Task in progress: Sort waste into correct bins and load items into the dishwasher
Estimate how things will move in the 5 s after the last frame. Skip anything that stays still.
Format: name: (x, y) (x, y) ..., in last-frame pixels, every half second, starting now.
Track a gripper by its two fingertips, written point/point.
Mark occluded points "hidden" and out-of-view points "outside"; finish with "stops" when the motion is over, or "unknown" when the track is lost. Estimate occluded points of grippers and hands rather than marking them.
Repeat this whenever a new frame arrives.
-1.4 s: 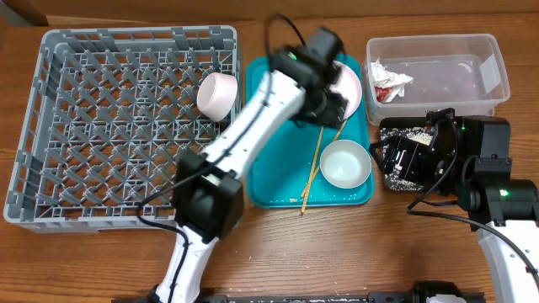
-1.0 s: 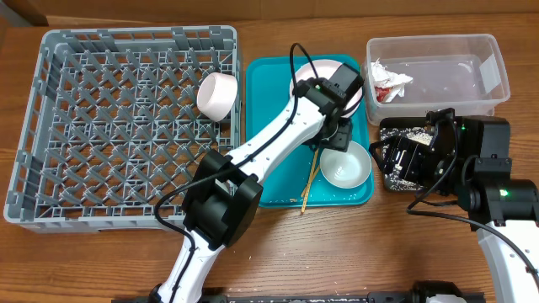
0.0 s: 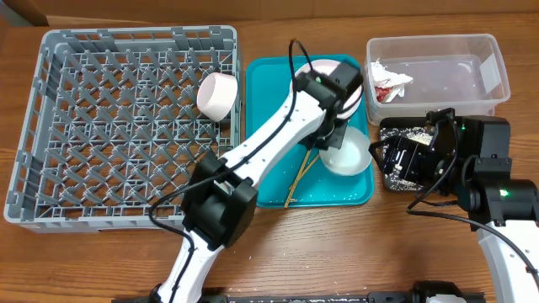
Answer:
white bowl: (345, 151) (285, 128) (225, 104) (179, 69) (144, 25) (148, 20) (158, 28) (169, 36) (183, 44) (197, 56) (199, 56)
robot's left gripper: (320, 144)/(321, 144) (207, 76)/(207, 76) (166, 84)/(166, 84) (141, 80)/(141, 80) (116, 25)/(116, 25) (143, 26)/(143, 26) (151, 34)/(151, 34) (157, 37)/(157, 37) (186, 44)/(197, 51) (202, 47)/(217, 58) (278, 80)/(297, 82)

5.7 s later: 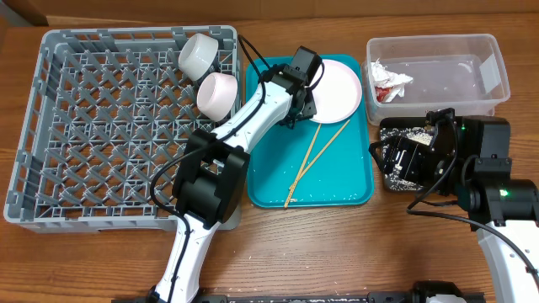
pink plate: (325, 91) (332, 101) (309, 81) (231, 61) (116, 70) (127, 59) (162, 73) (156, 74) (147, 75) (166, 93) (179, 101)
wooden chopstick: (303, 166) (295, 182) stops
robot's left gripper: (290, 115)/(302, 112) (297, 107)/(297, 107) (285, 82)/(285, 82) (155, 44)/(155, 44) (83, 75)/(83, 75) (116, 58)/(116, 58) (135, 65)/(135, 65) (132, 68)/(132, 68) (134, 71)/(134, 71) (149, 80)/(161, 83) (175, 66)/(197, 71)

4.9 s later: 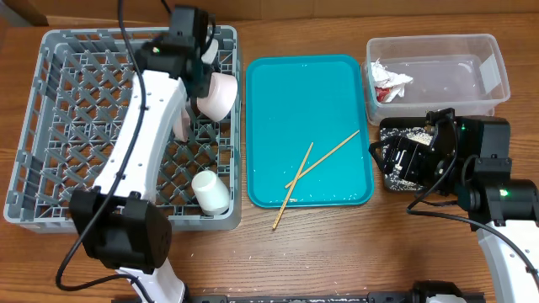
pink plate: (179, 101) (179, 101) (179, 100) (179, 100) (167, 99) stops
wooden chopstick: (293, 186) (293, 186) (293, 186) (293, 186) (293, 186) (293, 186) (292, 185) (281, 173) stops
wooden chopstick: (322, 159) (322, 159) (322, 159) (322, 159) (322, 159) (321, 157) (319, 154) (301, 139) (294, 135) stops
robot's left gripper: (171, 78)/(193, 82) (180, 46)/(205, 51) (266, 92)/(282, 98) (302, 146)/(312, 152) (291, 157)/(302, 162) (299, 161)/(311, 167) (299, 157)/(311, 162) (282, 144)/(295, 145) (270, 153)/(282, 155) (277, 169)/(290, 171) (273, 180)/(282, 182)

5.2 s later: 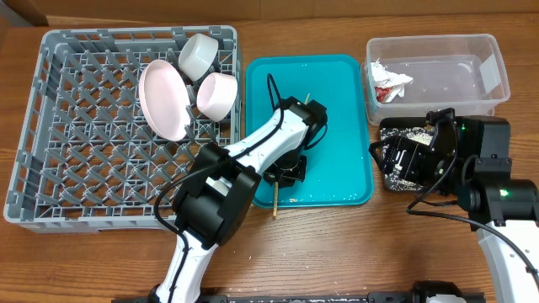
wooden chopstick: (277, 173) (278, 168) (226, 140) (195, 120) (195, 135) (197, 141) stops
wooden chopstick: (293, 135) (293, 135) (293, 135) (293, 135) (293, 135) (293, 135) (293, 135) (294, 135) (294, 136) (263, 134) (206, 129)
robot's left gripper: (272, 185)/(278, 186) (274, 186)/(275, 186) (226, 134)/(227, 134) (190, 120)/(190, 120) (188, 122)/(207, 122) (204, 111)/(224, 112) (274, 123)/(290, 128) (279, 141)/(294, 146) (290, 145)/(291, 146) (275, 141)/(276, 141) (195, 121)/(196, 121)

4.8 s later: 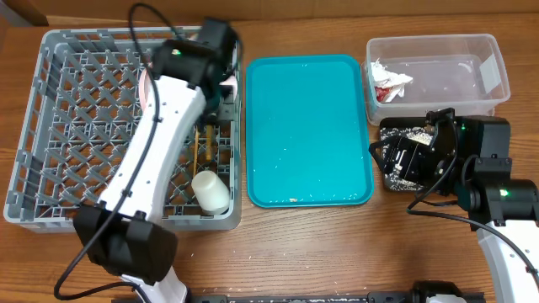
wooden chopstick: (209, 125) (200, 139) stops
robot's left gripper: (209, 118)/(209, 118) (200, 130)/(200, 130) (188, 132)/(208, 131) (184, 113)/(204, 112) (153, 109)/(205, 104) stops
robot's right gripper: (371, 148)/(403, 159) (371, 148)/(403, 159) (371, 148)/(403, 159) (371, 148)/(403, 159) (371, 148)/(403, 159) (371, 148)/(404, 159) (389, 167)/(427, 169) (391, 170)/(430, 170) (397, 167)/(438, 166) (393, 170)/(434, 169) (393, 170)/(434, 169)

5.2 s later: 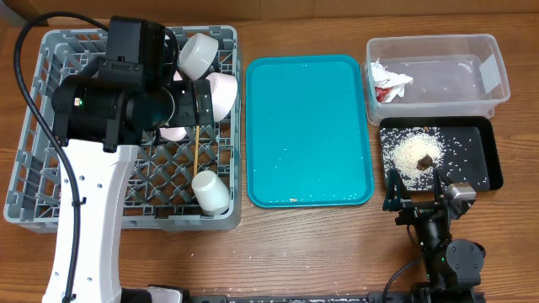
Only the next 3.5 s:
robot's left gripper: (154, 109)/(206, 104) (153, 77)/(206, 74) (160, 140)/(209, 148) (157, 170)/(205, 177) (164, 175)/(209, 182) stops

